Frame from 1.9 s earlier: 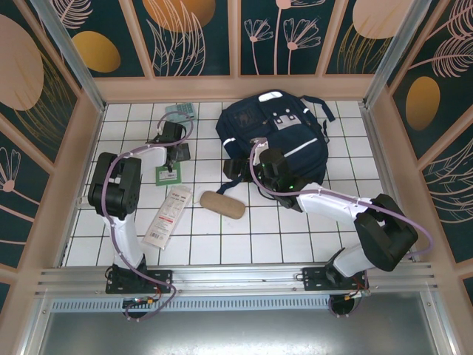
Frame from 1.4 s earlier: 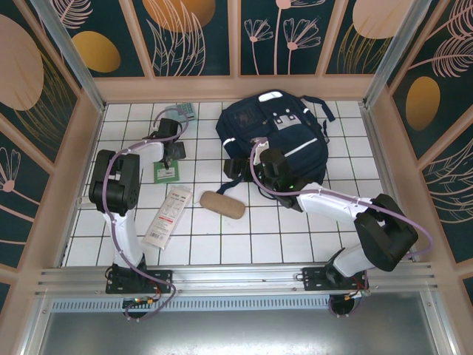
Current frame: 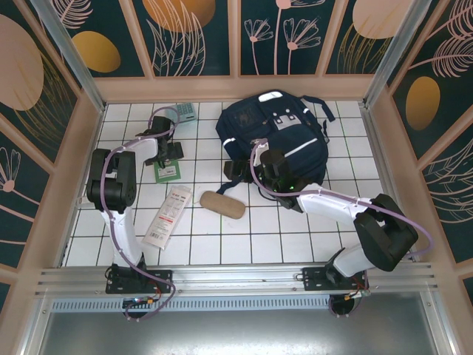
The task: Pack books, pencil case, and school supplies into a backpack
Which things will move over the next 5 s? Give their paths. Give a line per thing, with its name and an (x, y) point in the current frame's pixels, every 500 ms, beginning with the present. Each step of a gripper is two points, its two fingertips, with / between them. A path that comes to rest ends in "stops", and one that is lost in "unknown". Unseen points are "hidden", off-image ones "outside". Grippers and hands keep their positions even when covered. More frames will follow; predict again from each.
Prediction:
small green book: (167, 171) (173, 171) (193, 160) (202, 152) (204, 152) (205, 154) (217, 151) (287, 144) (309, 152) (331, 160) (339, 164)
left gripper: (163, 167)/(162, 161) (165, 167)/(164, 162) (186, 152)/(186, 147) (198, 142)/(198, 138) (203, 142)/(203, 137) (203, 143)/(203, 138) (205, 142)/(205, 129) (248, 144)/(248, 131) (269, 164)/(270, 153) (290, 184)/(292, 176) (299, 184)/(301, 178)
right gripper: (225, 167)/(228, 177) (225, 167)/(227, 176) (214, 169)/(219, 178) (211, 163)/(217, 173) (204, 160)/(213, 169) (208, 156)/(212, 162) (220, 160)/(224, 164) (283, 156)/(286, 160) (302, 163)/(305, 167) (321, 170)/(324, 173) (328, 174)/(331, 177)

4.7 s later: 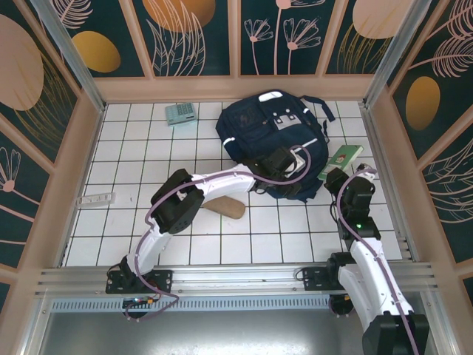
small green book: (340, 163) (339, 165) (337, 167) (336, 169) (313, 165) (304, 161) (302, 162) (300, 164) (295, 166) (289, 167) (285, 167)
left gripper: (298, 192)/(301, 185) (299, 180)/(302, 174) (300, 168)/(302, 163) (302, 156)/(303, 152) (300, 145)/(301, 140) (298, 147)/(299, 142) (296, 149)/(297, 144) (294, 151)/(296, 146) (285, 147)/(286, 142) (275, 142)/(277, 138) (269, 140)/(271, 135)
right gripper: (329, 172)/(332, 176) (328, 174)/(331, 178) (327, 176)/(330, 180) (326, 178)/(329, 182) (310, 174)/(313, 177) (301, 168)/(304, 171) (302, 169)/(306, 175) (305, 172)/(310, 182) (275, 188)/(281, 198) (246, 203)/(253, 215) (228, 210)/(230, 224)

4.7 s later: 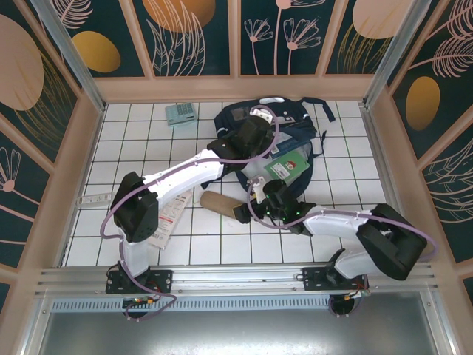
small green book: (287, 168) (284, 166) (284, 166) (283, 166) (283, 166) (281, 164) (279, 162) stops
brown oblong case: (222, 205) (222, 205) (222, 204) (227, 194) (265, 172) (255, 160) hidden hidden hidden (246, 153) (247, 153)
left gripper: (271, 141)/(273, 136) (268, 139)/(270, 135) (268, 140)/(269, 135) (267, 138)/(268, 134) (265, 137)/(267, 132) (255, 140)/(256, 135) (250, 139)/(251, 134) (247, 139)/(248, 134) (251, 144)/(253, 139) (254, 147)/(255, 143) (255, 149)/(256, 144)
right gripper: (234, 209)/(241, 221) (224, 211)/(223, 226) (229, 204)/(222, 220) (237, 200)/(228, 211) (271, 184)/(260, 189) (261, 164)/(249, 169) (254, 155)/(243, 162) (252, 151)/(243, 158) (258, 154)/(252, 164) (270, 160)/(265, 172) (284, 174)/(281, 183)

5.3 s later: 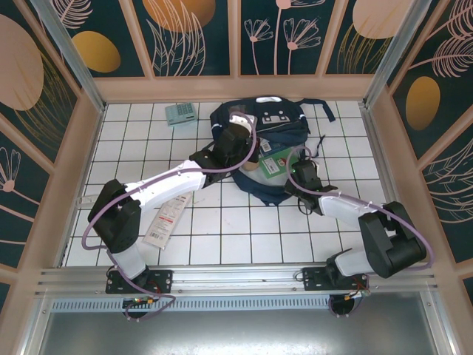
small green book: (278, 163) (288, 160) (288, 171) (287, 172) (286, 172) (284, 172) (279, 172) stops
brown oblong case: (248, 154) (251, 157) (251, 163) (251, 163) (250, 163) (246, 163) (239, 163) stops
navy backpack: (260, 148) (266, 149) (268, 156) stops
left gripper: (255, 149)/(256, 145) (258, 152)/(259, 148) (256, 154)/(258, 149) (259, 157)/(261, 149) (262, 160)/(264, 149) (235, 147)/(236, 133) (190, 125)/(188, 112) (172, 123)/(170, 115) stops
right gripper: (289, 183)/(286, 189) (300, 177)/(298, 182) (311, 172)/(309, 178) (298, 169)/(296, 177) (285, 165)/(283, 177) (280, 166)/(279, 178) (276, 168)/(274, 180) stops

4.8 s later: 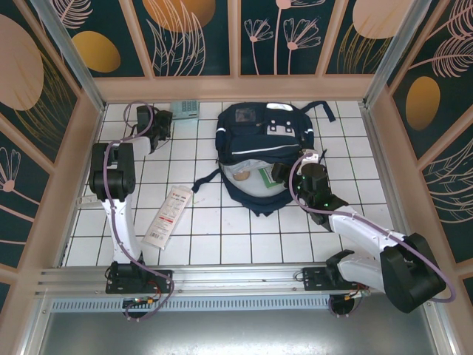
teal calculator: (185, 110) (185, 108) (186, 108) (187, 109) (187, 109) (187, 109) (187, 112) (188, 115) (190, 120) (199, 131) (202, 147)
left gripper: (172, 121)/(171, 116) (174, 120)/(173, 115) (174, 121)/(173, 114) (174, 121)/(172, 113) (174, 121)/(173, 112) (176, 119)/(175, 114) (176, 122)/(175, 118) (176, 126)/(175, 122) (177, 132)/(176, 128) (183, 143)/(182, 140) (184, 157)/(182, 153)
right gripper: (276, 166)/(274, 179) (276, 166)/(274, 179) (275, 166)/(274, 179) (275, 166)/(273, 179) (275, 166)/(273, 179) (275, 166)/(273, 179) (275, 167)/(273, 179) (274, 167)/(273, 179) (274, 167)/(272, 180) (272, 168)/(270, 180) (255, 171)/(256, 185)

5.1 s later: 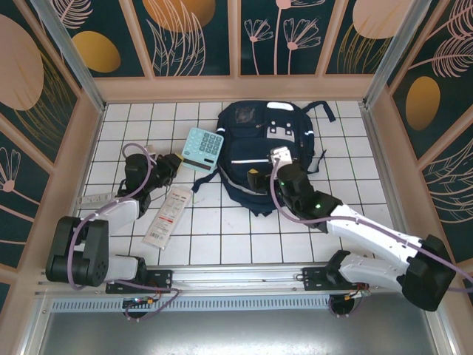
teal calculator: (202, 150) (201, 154) (200, 159) (202, 163) (207, 165) (215, 168) (228, 171) (242, 174) (250, 164) stops
left gripper: (184, 160)/(182, 156) (183, 163)/(181, 159) (182, 168)/(180, 164) (186, 174)/(183, 170) (192, 180)/(190, 176) (201, 184)/(199, 180) (214, 184)/(212, 181) (227, 185)/(225, 181) (236, 174)/(234, 170) (234, 170)/(230, 159) (220, 176)/(211, 162)
right gripper: (251, 172)/(253, 186) (247, 183)/(249, 195) (247, 183)/(249, 191) (247, 170)/(248, 175) (245, 153)/(247, 158) (243, 142)/(245, 148) (240, 141)/(243, 147) (238, 141)/(240, 146) (241, 147)/(243, 152) (242, 149)/(244, 154) (242, 152)/(245, 158)

